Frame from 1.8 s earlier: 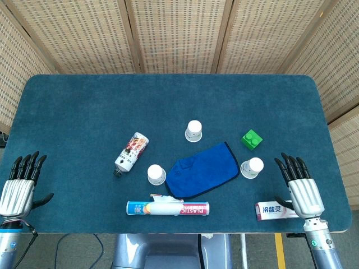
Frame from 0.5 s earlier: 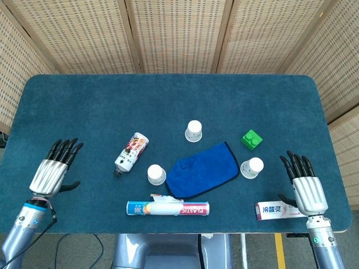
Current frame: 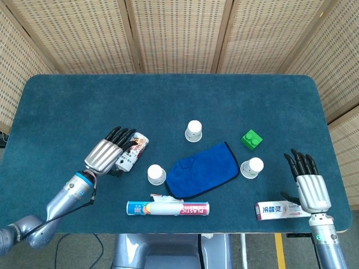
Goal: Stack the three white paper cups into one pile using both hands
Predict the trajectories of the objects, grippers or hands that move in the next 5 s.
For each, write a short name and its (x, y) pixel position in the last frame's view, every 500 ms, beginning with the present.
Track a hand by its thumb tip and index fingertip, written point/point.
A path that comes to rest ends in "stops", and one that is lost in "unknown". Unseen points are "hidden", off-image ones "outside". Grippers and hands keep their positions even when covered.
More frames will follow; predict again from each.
white paper cup: (156, 174) (156, 174) (156, 174) (159, 171) (166, 163) (184, 146) (198, 134) (197, 128) (195, 126) (194, 128) (194, 129)
left robot hand: (121, 174)/(137, 143) (138, 178)/(156, 151) (151, 180)/(168, 156) (152, 177)/(168, 154) (159, 169)/(173, 147) (177, 153)/(191, 130) (192, 141)/(206, 117) (191, 135)/(205, 112) (190, 133)/(204, 109) (191, 133)/(208, 103) (167, 140)/(183, 103)
right robot hand: (281, 193)/(284, 154) (287, 190)/(293, 151) (290, 188)/(298, 149) (292, 188)/(302, 148) (293, 187)/(304, 147) (294, 187)/(305, 147) (298, 185)/(312, 146) (301, 184)/(316, 145) (303, 183)/(319, 144) (304, 183)/(321, 145) (301, 184)/(317, 146)

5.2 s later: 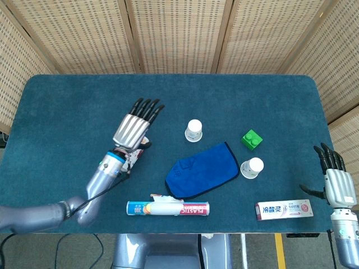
white paper cup: (252, 168) (252, 168) (252, 168) (252, 168) (252, 168) (252, 168) (252, 168) (248, 160) (234, 136) (210, 131) (199, 125)
left robot hand: (151, 143)/(164, 105) (79, 171)/(78, 132) (67, 189)/(65, 150) (69, 190)/(66, 152) (70, 189)/(66, 151) (70, 191)/(67, 152) (71, 191)/(67, 152) (70, 191)/(67, 152) (70, 190)/(66, 152) (67, 187)/(62, 149) (65, 185)/(59, 147)
right robot hand: (300, 185)/(314, 146) (291, 179)/(301, 140) (268, 174)/(267, 143) (260, 178)/(255, 149) (264, 180)/(260, 151) (256, 177)/(254, 151) (255, 176)/(253, 154) (253, 168)/(250, 145) (241, 145)/(238, 120) (216, 139)/(211, 115) (206, 133)/(200, 108)

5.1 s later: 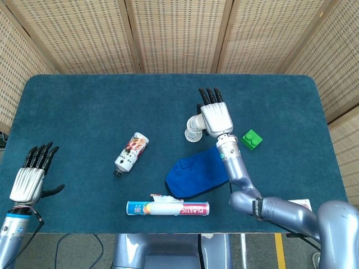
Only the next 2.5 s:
left robot hand: (65, 185)/(59, 147) (64, 184)/(58, 146) (65, 186)/(59, 147) (64, 186)/(60, 148) (61, 187)/(55, 149) (58, 189)/(51, 151)
right robot hand: (204, 132)/(198, 106) (200, 134)/(194, 110) (199, 131)/(192, 107) (202, 136)/(194, 107) (226, 153)/(218, 118) (252, 170)/(247, 133)

